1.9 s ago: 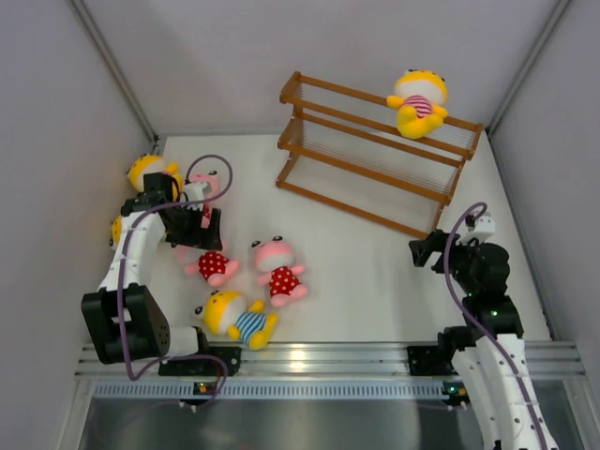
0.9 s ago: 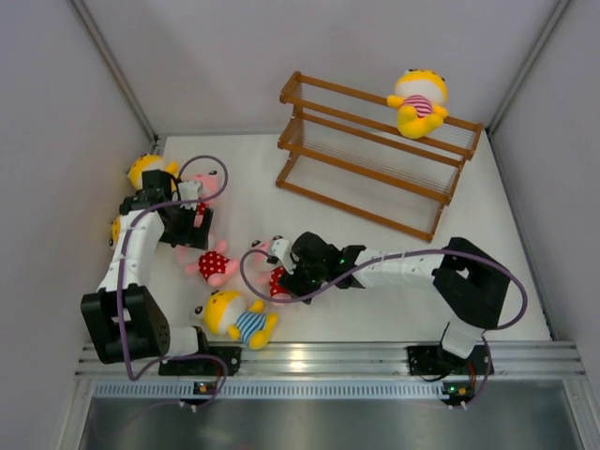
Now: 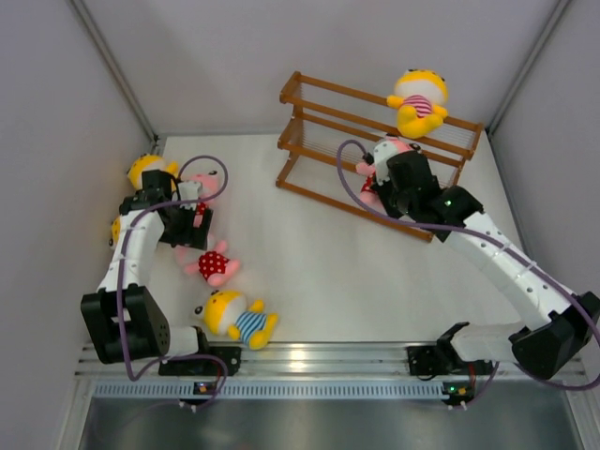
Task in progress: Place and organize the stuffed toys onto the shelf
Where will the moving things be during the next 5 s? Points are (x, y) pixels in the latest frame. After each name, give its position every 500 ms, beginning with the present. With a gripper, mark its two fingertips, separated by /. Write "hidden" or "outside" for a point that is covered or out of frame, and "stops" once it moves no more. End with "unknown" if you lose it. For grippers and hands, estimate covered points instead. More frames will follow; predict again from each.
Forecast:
pink plush in polka-dot dress: (384, 171) (406, 164) (411, 162) (414, 163) (423, 167) (429, 169) stops
pink plush in polka-dot dress: (206, 257) (206, 257) (206, 257) (206, 257) (206, 257) (208, 249) (235, 232) (244, 231) (281, 207) (334, 167) (356, 153)
robot's left gripper: (175, 242)/(206, 248) (175, 242)/(206, 248) (175, 242)/(206, 248) (175, 241)/(205, 247) (176, 241)/(205, 249) (196, 245)/(199, 246) (219, 216)/(220, 217) (239, 226)/(240, 227) (210, 209)/(236, 224) (195, 203)/(224, 216) (196, 205)/(225, 218)
robot's right gripper: (386, 200)/(387, 199) (415, 188)/(417, 187) (412, 193)/(414, 192) (411, 178)/(427, 173) (412, 176)/(443, 168) (397, 184)/(427, 171) (304, 235)/(316, 205) (257, 259)/(264, 229) (273, 224)/(274, 222) (339, 166)/(341, 165) (355, 162)/(357, 161)

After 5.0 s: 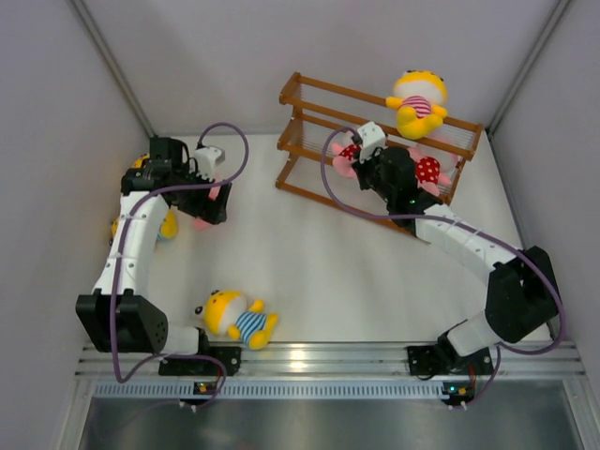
pink plush in polka-dot dress: (356, 153) (363, 151) (366, 152) stops
pink plush in polka-dot dress: (202, 198) (202, 198) (202, 198) (202, 198) (206, 204) (210, 210) (213, 214) stops
robot's left gripper: (197, 205)/(225, 218) (198, 207)/(226, 220) (177, 200)/(205, 206) (173, 170)/(200, 177) (204, 187)/(212, 189) (212, 189)/(212, 189) (214, 193)/(215, 193) stops
robot's right gripper: (356, 163)/(357, 162) (362, 162)/(368, 160) (355, 172)/(382, 163) (353, 176)/(381, 161) (347, 180)/(374, 163) (314, 202)/(336, 177) (236, 253)/(245, 218) (224, 258)/(231, 224) (215, 257)/(220, 224) (218, 279)/(216, 244) (222, 257)/(222, 228)

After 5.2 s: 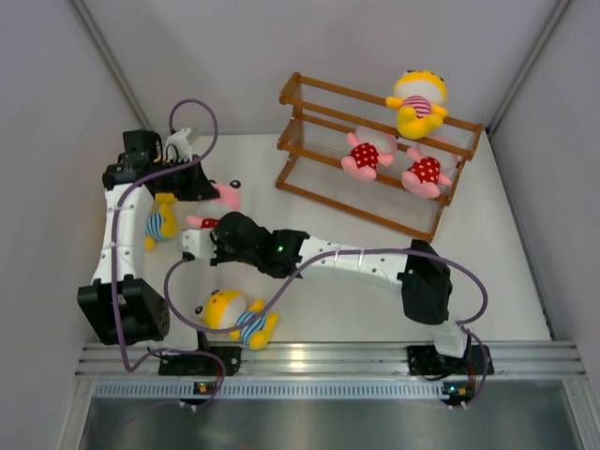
pink plush in polka-dot dress: (215, 216) (251, 182) (291, 146) (310, 135) (318, 129) stops
yellow plush with red stripes: (155, 178) (155, 178) (155, 178) (155, 178) (155, 178) (155, 178) (155, 178) (155, 177) (158, 177) (195, 196) (230, 199)
robot's left gripper: (218, 194)/(218, 194) (189, 175)/(216, 176) (174, 172)/(203, 172) (175, 174)/(204, 174) (176, 176)/(204, 177) (177, 182)/(205, 183) (145, 180)/(175, 182) (130, 168)/(160, 167) (155, 174)/(155, 174) (205, 189)/(207, 189) (236, 186)/(238, 187)
robot's right gripper: (222, 237)/(222, 235) (254, 214)/(255, 212) (295, 161)/(296, 159) (305, 153)/(306, 151) (313, 150)/(316, 145) (311, 163)/(327, 140) (298, 157)/(318, 128) (292, 178)/(312, 148) (283, 188)/(304, 159) (287, 186)/(312, 151) (278, 212)/(294, 175)

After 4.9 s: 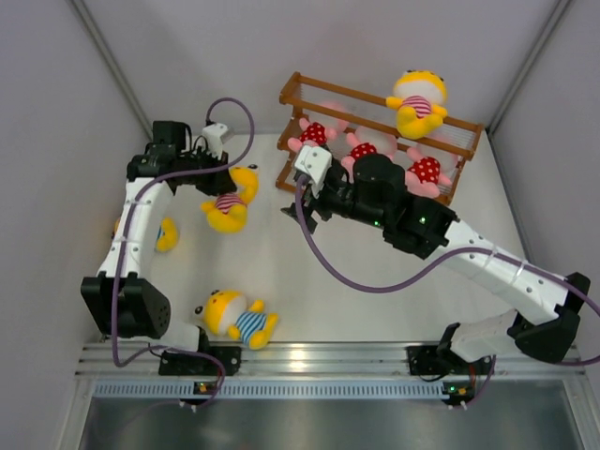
yellow plush with red stripes: (230, 198) (234, 202) (238, 195) (265, 152) (316, 92) (331, 94) (333, 93) (337, 91) (338, 90) stops
robot's left gripper: (233, 187)/(235, 188) (240, 190)/(242, 191) (237, 186)/(238, 187) (183, 156)/(217, 168) (181, 167)/(215, 179) (184, 170)/(216, 182) (186, 172)/(218, 184) (187, 173)/(219, 186) (187, 176)/(219, 188) (193, 236)/(219, 250) (202, 261)/(222, 278)
robot's right gripper: (282, 208)/(299, 172) (247, 228)/(257, 193) (235, 210)/(236, 208) (269, 145)/(269, 143) (334, 85)/(335, 83) (337, 100)/(338, 98) (342, 103)/(343, 101) (342, 101)/(343, 99) (336, 104)/(346, 97) (335, 109)/(361, 90) (337, 108)/(365, 86)

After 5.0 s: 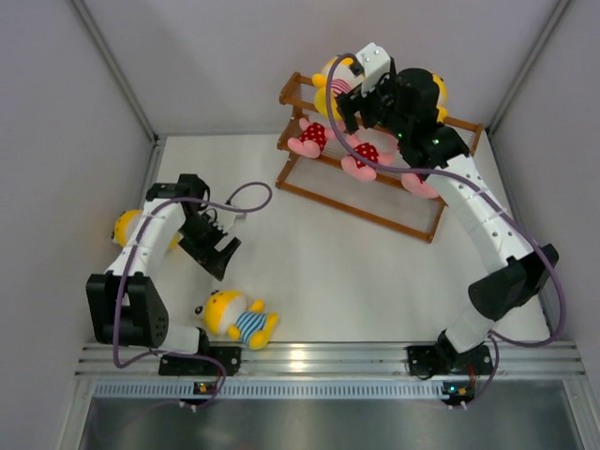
yellow plush with blue stripes: (237, 318) (241, 320) (250, 310) (265, 281) (271, 268) (300, 254) (349, 228) (395, 204) (399, 198) (395, 196) (401, 201)
robot's left gripper: (202, 261)/(222, 279) (213, 305)/(224, 320) (235, 290)/(235, 290) (247, 262)/(247, 262) (250, 264)/(250, 265) (242, 239)/(258, 261) (231, 227)/(251, 249) (230, 227)/(250, 248) (229, 227)/(250, 248) (220, 224)/(241, 245) (147, 221)/(177, 233)
robot's right gripper: (337, 108)/(365, 86) (339, 117)/(369, 92) (322, 175)/(343, 145) (310, 281)/(310, 249) (299, 282)/(296, 254) (304, 258)/(304, 257) (360, 238)/(361, 237) (400, 216)/(401, 216) (395, 214)/(397, 214) (386, 209)/(404, 211) (381, 206)/(406, 206)

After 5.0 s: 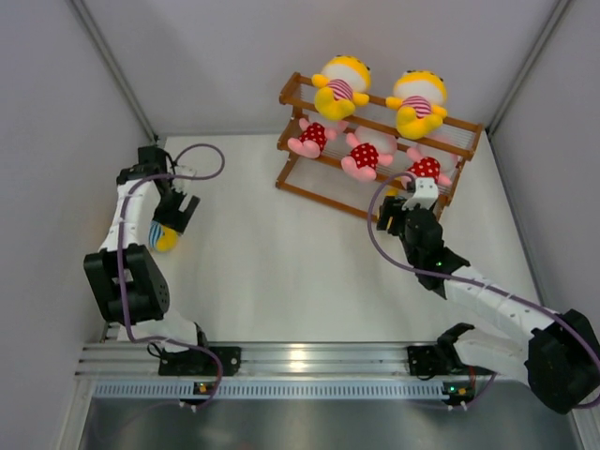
yellow plush with blue stripes: (144, 232) (144, 230) (166, 236) (231, 238) (252, 242) (295, 243) (315, 207) (318, 185) (328, 183) (340, 182) (345, 184)
robot's left gripper: (150, 221)/(180, 234) (114, 221)/(146, 226) (153, 232)/(154, 232) (238, 228)/(238, 229) (248, 237)/(249, 238) (224, 215)/(244, 231) (214, 213)/(236, 229) stops
robot's right gripper: (382, 206)/(407, 206) (368, 212)/(394, 207) (328, 220)/(352, 202) (260, 268)/(267, 236) (248, 257)/(249, 250) (292, 253)/(293, 251) (312, 208)/(313, 207) (311, 186)/(313, 185) (323, 193)/(324, 192) (325, 185)/(328, 181) (320, 201)/(336, 181)

